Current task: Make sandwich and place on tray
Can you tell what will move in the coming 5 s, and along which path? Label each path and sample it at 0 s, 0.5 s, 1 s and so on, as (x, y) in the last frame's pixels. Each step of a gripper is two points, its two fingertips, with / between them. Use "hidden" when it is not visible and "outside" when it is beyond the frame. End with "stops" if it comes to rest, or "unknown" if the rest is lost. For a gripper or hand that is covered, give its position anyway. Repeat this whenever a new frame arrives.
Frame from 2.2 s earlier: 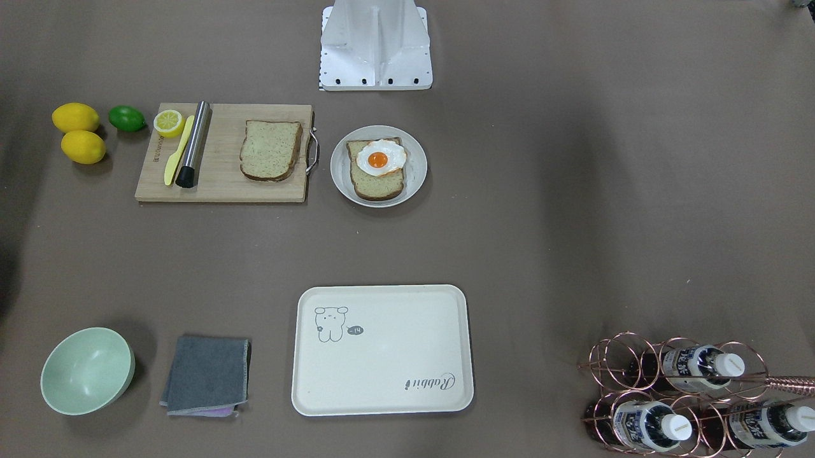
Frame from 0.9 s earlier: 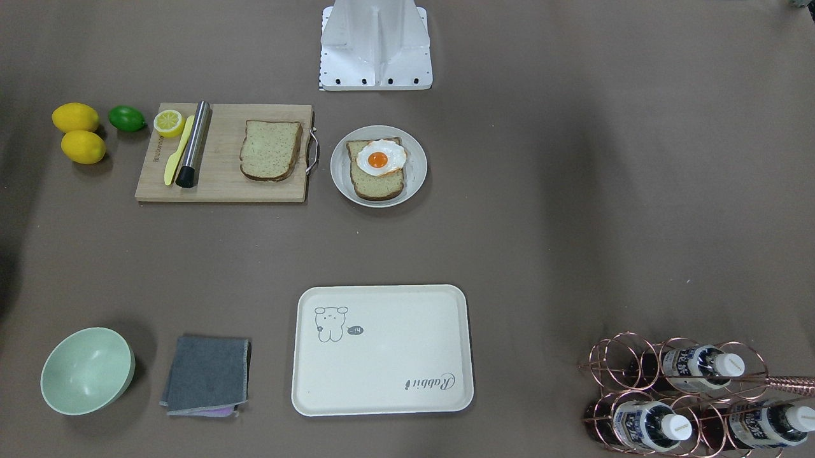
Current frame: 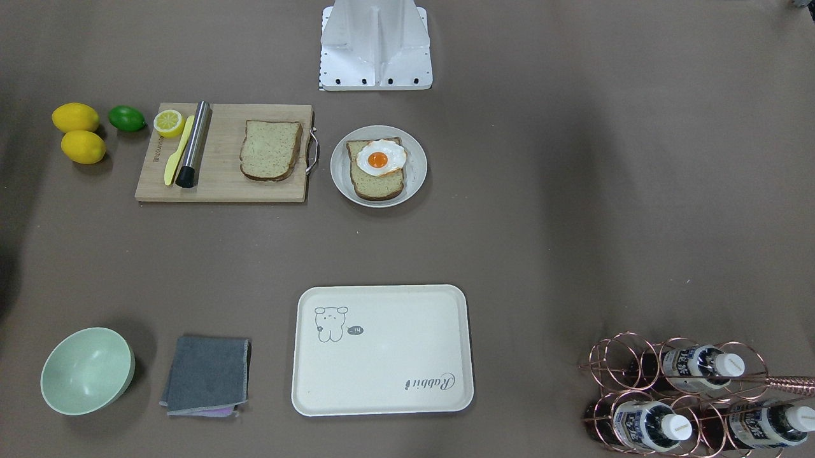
robot's left gripper: outside outside outside outside outside outside outside/(781, 184) (731, 194)/(692, 191) (663, 194)/(624, 194) (604, 188)/(565, 189) (592, 188)/(553, 190)
robot's right gripper: outside outside outside outside outside outside outside outside (37, 211)/outside (119, 189)/(74, 200) (211, 172)/(168, 181)

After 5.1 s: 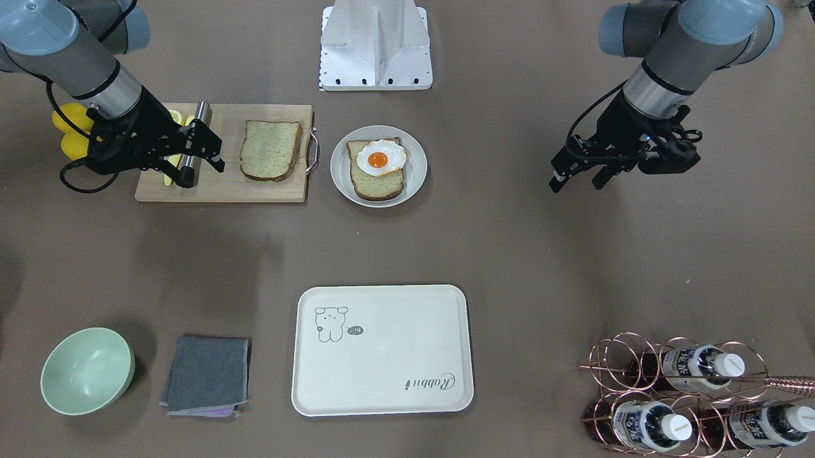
plain bread slice: (270, 150) (270, 150) (270, 150) (270, 150) (270, 150) (270, 150) (270, 150) (273, 149) (277, 148) (289, 148) (314, 148)
robot's right gripper: (221, 169)/(180, 178) (240, 158)/(199, 167) (248, 154)/(209, 162) (254, 148)/(222, 154) (260, 142)/(229, 148) (250, 142)/(226, 147) (248, 143)/(235, 145) (252, 143)/(241, 145) (250, 143)/(249, 143) (262, 135)/(260, 135) (291, 129)/(290, 129)

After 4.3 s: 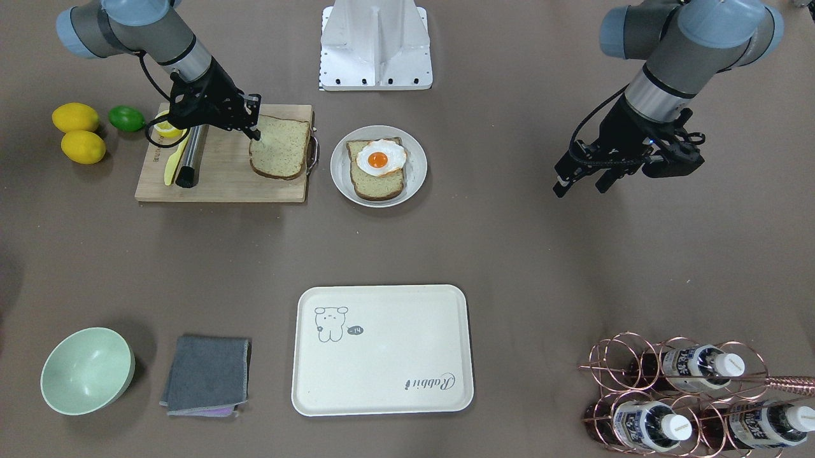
plain bread slice: (280, 148) (305, 148) (330, 148) (356, 148) (364, 152) (372, 157) (376, 161) stops
robot's left gripper: (596, 192)/(557, 195) (596, 193)/(558, 197) (596, 194)/(558, 198) (597, 196)/(559, 200) (599, 199)/(561, 204) (600, 201)/(561, 206) (599, 203)/(560, 208) (598, 203)/(560, 209) (580, 202)/(541, 205) (516, 189)/(479, 190) (472, 175)/(441, 173)
robot's right gripper: (257, 138)/(256, 138) (280, 131)/(279, 131) (308, 128)/(307, 128) (333, 136)/(332, 137) (347, 143)/(346, 144) (352, 151)/(351, 151) (355, 148)/(354, 149) (365, 143)/(345, 150) (366, 143)/(332, 155) (334, 163)/(299, 172) (310, 173)/(275, 182)

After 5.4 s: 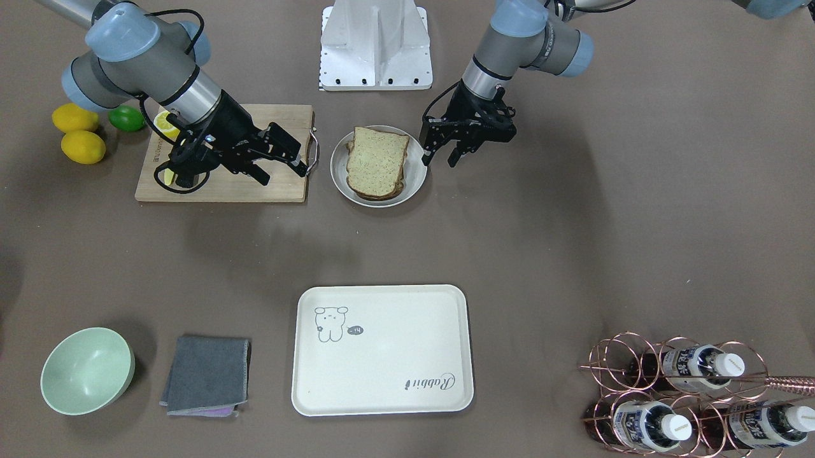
plain bread slice: (377, 163) (377, 167) (377, 170) (377, 174) (377, 177) (378, 210) (379, 244) (381, 277) (378, 328) (385, 349) (389, 360)
round white plate: (378, 167) (377, 168) (377, 169) (376, 170) (376, 173) (376, 205) (377, 237) (378, 270) (375, 321) (382, 341) (387, 352)
bread slice with egg: (376, 169) (375, 171) (375, 173) (374, 174) (373, 177) (374, 209) (375, 241) (376, 274) (373, 325) (380, 343) (384, 354)
robot's left gripper: (449, 167)/(424, 165) (436, 165)/(420, 164) (430, 168)/(414, 167) (421, 168)/(418, 168) (420, 169)/(419, 169) (430, 177)/(429, 177) (446, 201)/(445, 201) (432, 243)/(431, 244) (420, 289)/(419, 290) (429, 318)/(428, 318) (431, 321)/(425, 323)
robot's right gripper: (304, 174)/(269, 182) (302, 175)/(268, 183) (301, 177)/(266, 184) (302, 177)/(267, 184) (303, 176)/(268, 184) (302, 174)/(267, 182) (287, 161)/(253, 170) (270, 156)/(237, 166) (263, 162)/(230, 172) stops

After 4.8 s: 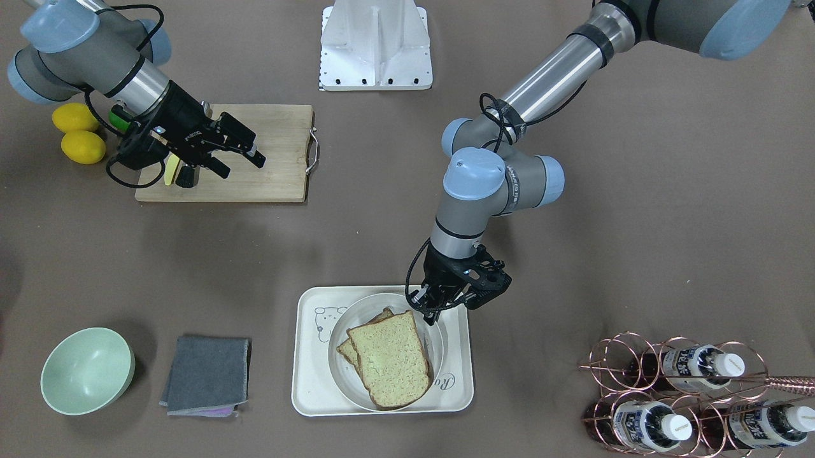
robot's left gripper: (430, 322)/(429, 323) (440, 315)/(417, 326) (459, 310)/(421, 325) (507, 304)/(470, 320) (593, 257)/(554, 268) (714, 225)/(667, 234) outside outside outside stops
robot's right gripper: (262, 165)/(230, 175) (263, 165)/(230, 175) (261, 166)/(228, 176) (244, 176)/(210, 185) (182, 204)/(140, 208) (67, 221)/(10, 224) outside outside outside outside outside

